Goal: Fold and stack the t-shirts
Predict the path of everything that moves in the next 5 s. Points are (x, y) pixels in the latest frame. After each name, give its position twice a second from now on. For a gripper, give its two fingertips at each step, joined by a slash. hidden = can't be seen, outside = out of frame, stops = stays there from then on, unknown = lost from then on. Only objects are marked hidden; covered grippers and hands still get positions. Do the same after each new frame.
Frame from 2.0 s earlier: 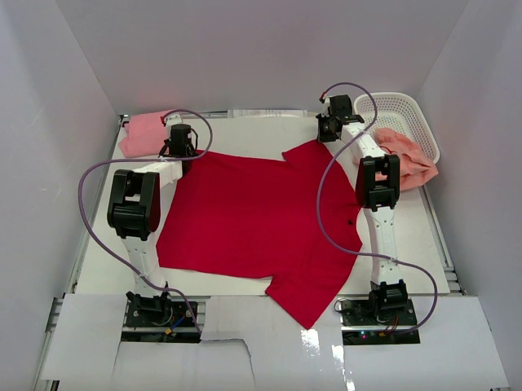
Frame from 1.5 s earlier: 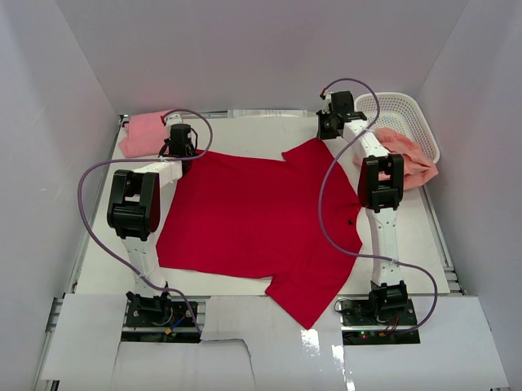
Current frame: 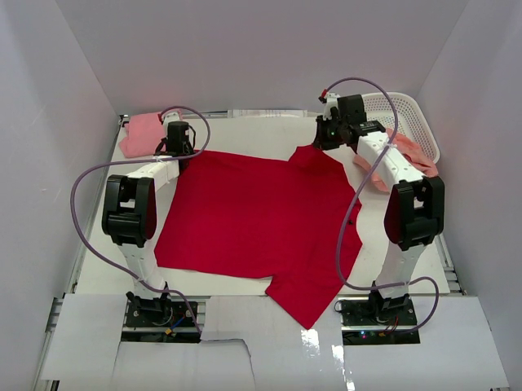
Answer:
red t-shirt: (265, 223) (265, 223) (265, 224) (265, 225) (264, 229) (264, 233) stops
robot's left gripper: (183, 151)/(183, 151) (182, 154)/(182, 154) (180, 151)/(180, 151) (180, 155)/(180, 155) (178, 158)/(178, 158) (177, 166)/(177, 166) (175, 167)/(175, 167) (175, 176)/(175, 176) (158, 200)/(182, 194) (157, 179)/(181, 170) (181, 174)/(203, 167)
robot's right gripper: (314, 145)/(314, 145) (318, 144)/(318, 144) (321, 152)/(321, 152) (327, 158)/(327, 158) (328, 169)/(328, 169) (330, 182)/(330, 182) (332, 192)/(332, 192) (330, 212)/(330, 212) (324, 231)/(334, 230) (328, 214)/(340, 215) (331, 208)/(342, 209)

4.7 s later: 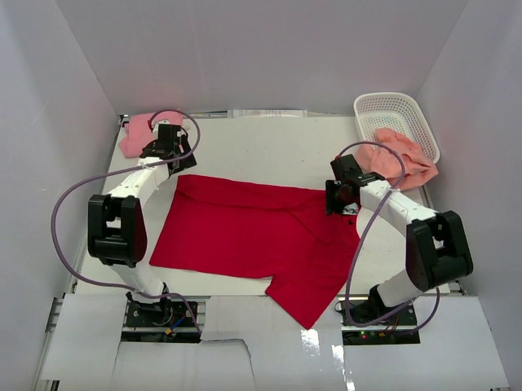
red t-shirt: (263, 236) (263, 236) (266, 233) (265, 221) (264, 209) (263, 201) stops
robot's left gripper: (163, 172)/(186, 163) (186, 171)/(208, 165) (189, 176)/(208, 170) (183, 168)/(204, 162) (185, 155)/(205, 148) (197, 131)/(220, 125) (245, 158)/(264, 151) (249, 163)/(266, 156) (249, 166)/(266, 159) stops
robot's right gripper: (329, 214)/(341, 214) (331, 204)/(341, 205) (327, 196)/(337, 197) (326, 183)/(335, 184) (320, 163)/(329, 164) (320, 162)/(330, 163) (303, 155)/(314, 156) (291, 165)/(300, 166) (292, 167)/(292, 167) (291, 176)/(291, 176) (281, 183)/(285, 185)

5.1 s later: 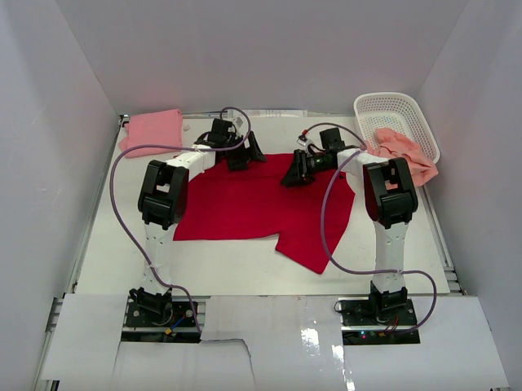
robot's left gripper: (248, 168)/(266, 161) (248, 168)/(266, 162) (248, 168)/(266, 162) (248, 169)/(266, 163) (248, 169)/(266, 163) (245, 170)/(263, 165) (239, 163)/(257, 158) (272, 160)/(288, 158) (288, 169)/(301, 167) (285, 188)/(299, 183) (266, 190)/(285, 189)
robot's right gripper: (281, 183)/(285, 185) (288, 173)/(294, 173) (290, 180)/(296, 180) (293, 191)/(297, 193) (293, 200)/(296, 203) (294, 204)/(298, 206) (315, 178)/(321, 179) (323, 175)/(330, 176) (324, 166)/(331, 167) stops

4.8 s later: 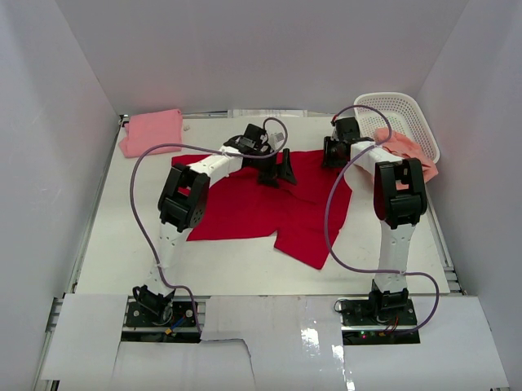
robot's left gripper: (277, 186)/(294, 183) (266, 197)/(285, 193) (201, 151)/(217, 139) (195, 168)/(212, 154) (177, 178)/(190, 160) (173, 169)/(182, 149) (174, 180)/(179, 158) (178, 183)/(182, 161) (180, 177)/(182, 162) (177, 170)/(179, 161) (176, 169)/(177, 162)
robot's right gripper: (324, 166)/(331, 167) (324, 165)/(330, 166) (321, 169)/(330, 169) (269, 151)/(276, 150) (259, 164)/(259, 164) stops

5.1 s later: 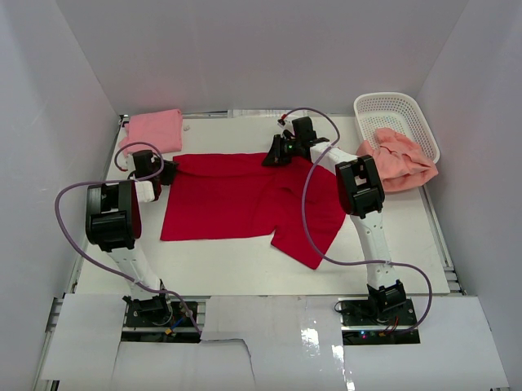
robot's left gripper: (176, 170)/(177, 163) (174, 174)/(175, 167) (169, 172)/(170, 169) (171, 168)/(171, 168) (168, 166)/(168, 166) (187, 165)/(187, 165) (179, 171)/(187, 165) (166, 174)/(180, 160) (180, 180)/(186, 163) (170, 179)/(174, 160) (176, 184)/(180, 166)

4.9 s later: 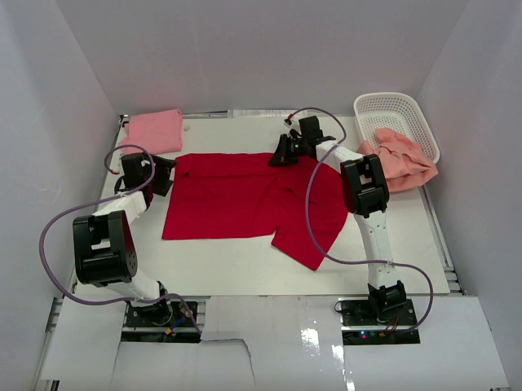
robot's left gripper: (172, 180)/(177, 162) (187, 188)/(192, 169) (190, 185)/(195, 167) (188, 179)/(193, 161) (187, 175)/(192, 157) (187, 171)/(193, 154) (183, 169)/(191, 153) (184, 160)/(189, 150) (188, 170)/(193, 159) (184, 169)/(187, 163) (181, 159)/(181, 159)

